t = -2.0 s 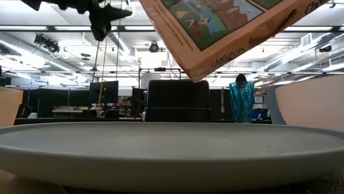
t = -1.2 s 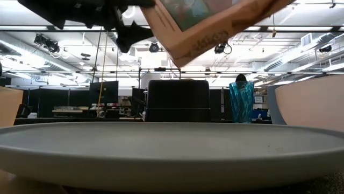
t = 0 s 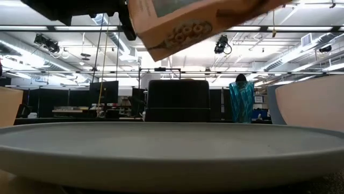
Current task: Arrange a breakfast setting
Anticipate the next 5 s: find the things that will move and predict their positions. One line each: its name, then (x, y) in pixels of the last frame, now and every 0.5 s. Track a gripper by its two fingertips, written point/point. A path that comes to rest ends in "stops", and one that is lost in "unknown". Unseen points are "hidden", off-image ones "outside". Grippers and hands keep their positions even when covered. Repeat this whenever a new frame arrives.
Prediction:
orange Cheerios cereal box: (196, 12) (227, 22) (225, 31) (224, 32) (228, 27) (230, 27) (231, 26) (229, 31) (230, 34) (233, 33) (234, 32)
robot's left gripper: (159, 1)/outside (158, 3)/outside (158, 9)/outside (158, 1)/outside (162, 3)/outside (166, 1)/outside outside outside (172, 5)/outside (173, 3)/outside outside

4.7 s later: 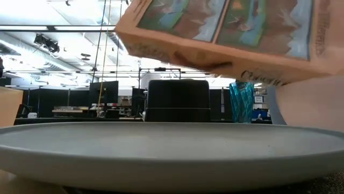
orange Cheerios cereal box: (234, 32) (234, 32) (234, 31) (234, 31) (233, 32) (232, 32) (236, 28) (240, 21) (234, 26) (234, 36) (239, 47)
robot's left gripper: (176, 0)/outside outside outside outside outside outside outside (172, 1)/outside (160, 15)/outside (149, 23)/outside outside
robot's right gripper: outside outside outside outside outside outside/(338, 17) outside/(316, 1) outside outside outside outside

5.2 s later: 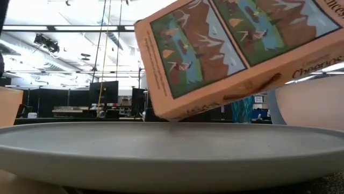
orange Cheerios cereal box: (234, 51) (220, 31) (207, 19) (205, 20) (214, 19) (209, 26) (175, 34) (141, 42) (115, 56) (91, 72) (76, 82)
robot's left gripper: outside outside outside outside outside outside outside (136, 13)/(136, 13) (99, 30)/(100, 30) (80, 45)/(80, 45) (77, 58)/(77, 58)

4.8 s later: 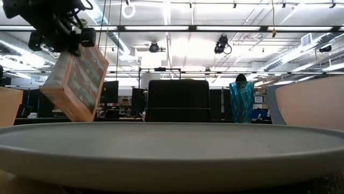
orange Cheerios cereal box: (77, 82) (74, 83) (71, 83) (68, 84) (69, 82) (67, 80) stops
robot's left gripper: (79, 56)/(80, 56) (71, 61)/(71, 61) (64, 71)/(64, 71) (61, 73)/(68, 74) (68, 50)/(80, 53) (63, 22)/(76, 25) outside outside outside outside outside

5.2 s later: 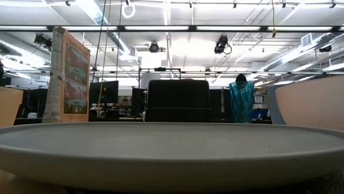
bagel half: (187, 92) (187, 92) (187, 92) (187, 92) (187, 92) (187, 92) (187, 92) (187, 92) (187, 92) (187, 92) (184, 57)
robot's left gripper: outside outside outside outside outside outside (108, 8)/outside stops
robot's right gripper: outside outside outside (202, 15)/(202, 21) (189, 52)/(190, 55) (180, 63)/(181, 64) (186, 73)/(187, 74) (184, 74)/(185, 75) (187, 78)/(188, 79) (188, 80)/(189, 80) (189, 73)/(190, 73)

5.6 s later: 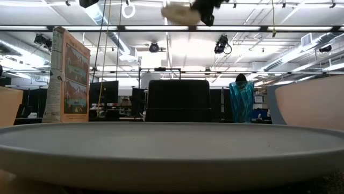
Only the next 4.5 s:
bagel half: (181, 15) (215, 1) (218, 8) (232, 57) (246, 107) (255, 137) stops
robot's right gripper: (190, 9)/(190, 13) outside (215, 13)/(211, 24) (224, 71)/(220, 80) (240, 98)/(234, 113) (209, 58)/(206, 71) (207, 23)/(207, 32) (210, 16)/(210, 26) stops

